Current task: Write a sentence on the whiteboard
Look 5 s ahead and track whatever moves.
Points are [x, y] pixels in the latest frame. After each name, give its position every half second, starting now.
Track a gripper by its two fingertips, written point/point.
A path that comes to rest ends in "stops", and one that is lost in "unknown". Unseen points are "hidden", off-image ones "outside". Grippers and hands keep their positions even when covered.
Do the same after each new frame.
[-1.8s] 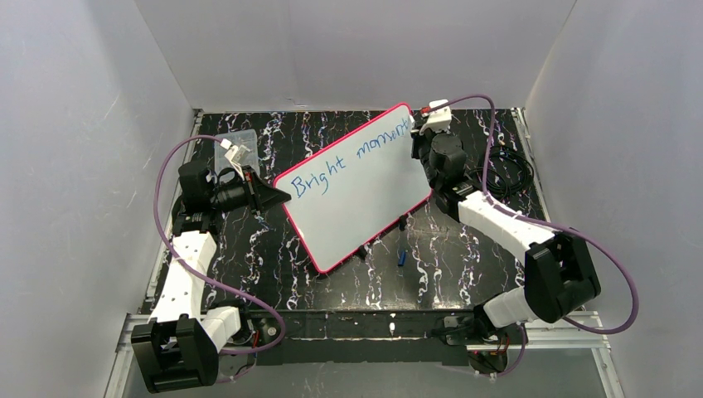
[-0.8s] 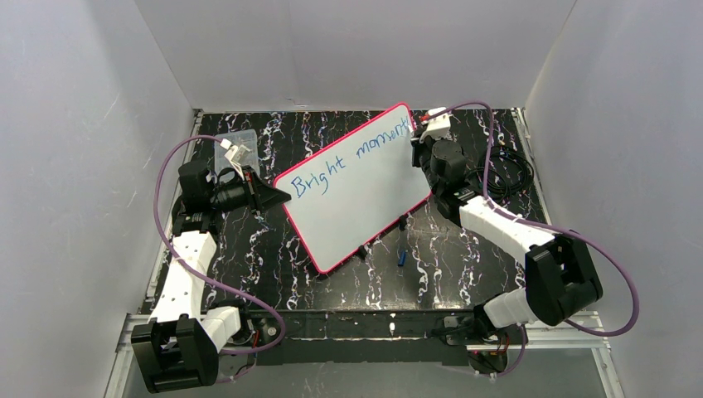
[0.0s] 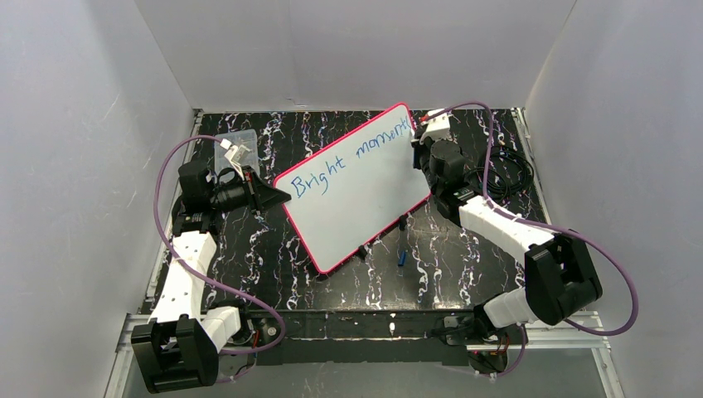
white marker pen: [414, 136] [418, 137] [398, 161] [340, 214] [332, 219] [325, 223] [327, 227] [328, 223] [330, 222] stops
robot's right gripper: [416, 140]/[418, 139] [417, 142]/[420, 141] [409, 151]/[412, 150] [345, 214]/[347, 212] [334, 224]/[336, 222] [330, 223]/[331, 221] [331, 227]/[333, 225] [333, 220]/[335, 218] stops

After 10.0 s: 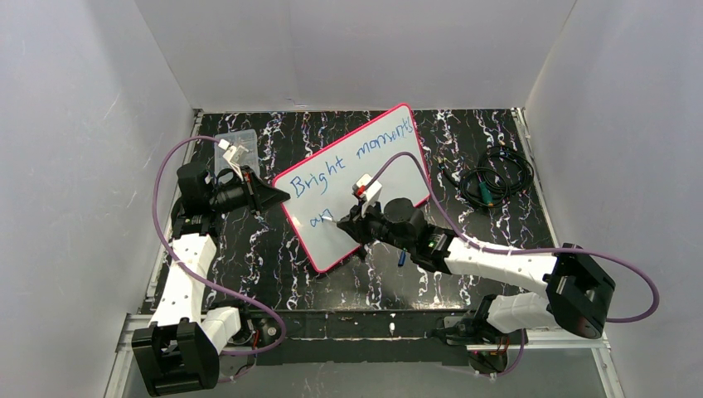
white marker pen: [335, 221] [336, 224] [338, 226] [337, 223] [339, 211] [340, 204] [335, 207] [328, 211] [326, 211] [329, 214] [333, 219]
robot's right gripper: [338, 221]/[340, 219] [339, 224]/[341, 222] [341, 228]/[343, 226] [341, 225]/[343, 223] [346, 209]/[348, 207] [344, 204]/[346, 202] [339, 211]/[341, 209] [332, 213]/[334, 211] [331, 211]/[333, 209] [331, 211]/[333, 209] [335, 218]/[337, 216]

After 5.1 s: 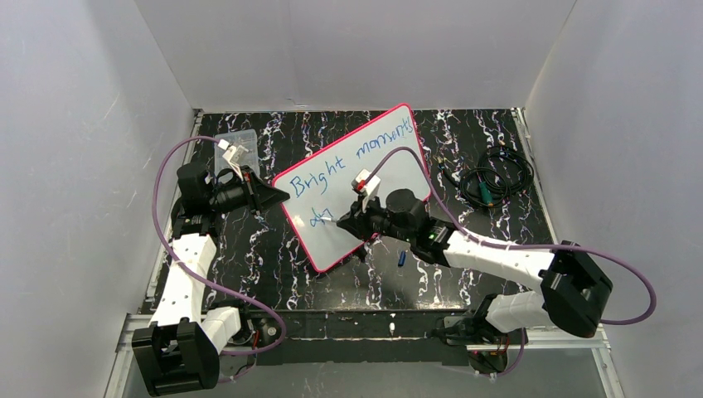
white marker pen: [334, 221] [340, 217] [344, 214] [346, 214] [346, 211] [343, 211] [345, 216] [349, 209] stops
robot's right gripper: [338, 220]/[340, 218] [343, 222]/[344, 220] [348, 215]/[350, 213] [350, 214]/[352, 212] [351, 211]/[353, 209] [346, 213]/[348, 211] [350, 218]/[352, 216] [354, 209]/[356, 208] stops

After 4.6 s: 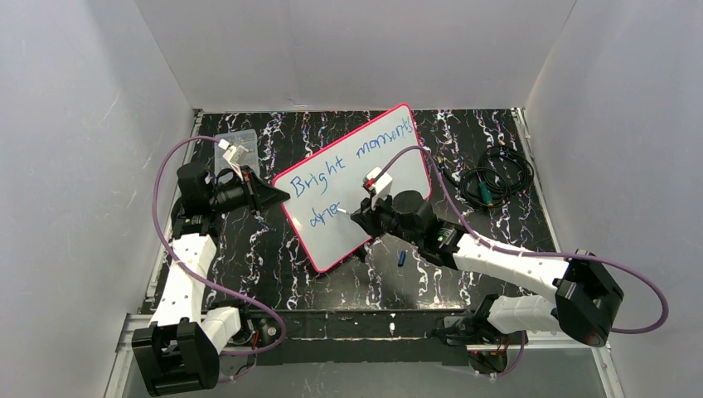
white marker pen: [348, 213] [351, 211] [351, 207] [354, 211] [359, 205] [358, 204] [354, 207] [357, 210] [353, 194] [358, 199] [363, 205]
robot's right gripper: [352, 214]/[354, 212] [355, 212]/[357, 210] [355, 207]/[357, 205] [358, 213]/[360, 211] [363, 207]/[365, 205] [361, 207]/[364, 205] [358, 208]/[360, 206] [361, 212]/[363, 210] [357, 196]/[360, 194] [358, 197]/[361, 196] [364, 207]/[367, 206]

